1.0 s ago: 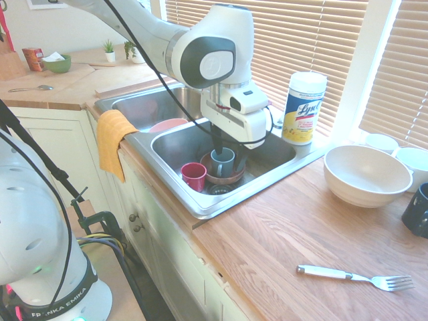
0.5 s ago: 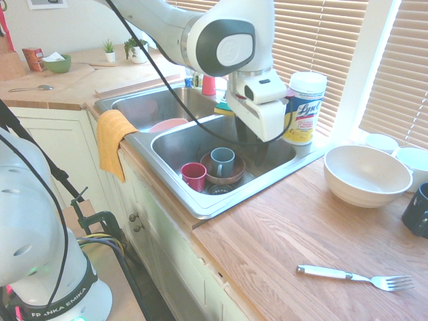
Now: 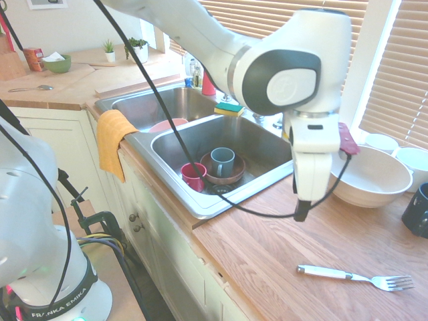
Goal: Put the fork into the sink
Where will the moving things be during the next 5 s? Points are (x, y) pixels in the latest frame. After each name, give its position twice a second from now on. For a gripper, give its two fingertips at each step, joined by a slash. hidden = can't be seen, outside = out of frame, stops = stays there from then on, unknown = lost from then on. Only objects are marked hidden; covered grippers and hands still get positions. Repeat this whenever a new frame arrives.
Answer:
white-handled fork: (357, 277) (357, 277) (357, 277) (357, 277) (358, 273) (357, 267) (334, 244) (291, 208) (249, 172) (232, 163) (233, 174)
gripper: (298, 206)/(291, 181) (328, 254)/(326, 223) (328, 273)/(328, 239) (325, 275)/(324, 241) (324, 265)/(323, 245) (323, 257)/(323, 248) (339, 210)/(339, 209) (272, 125)/(272, 125) (225, 146)/(224, 146) (219, 165)/(219, 164) (225, 180)/(224, 180)

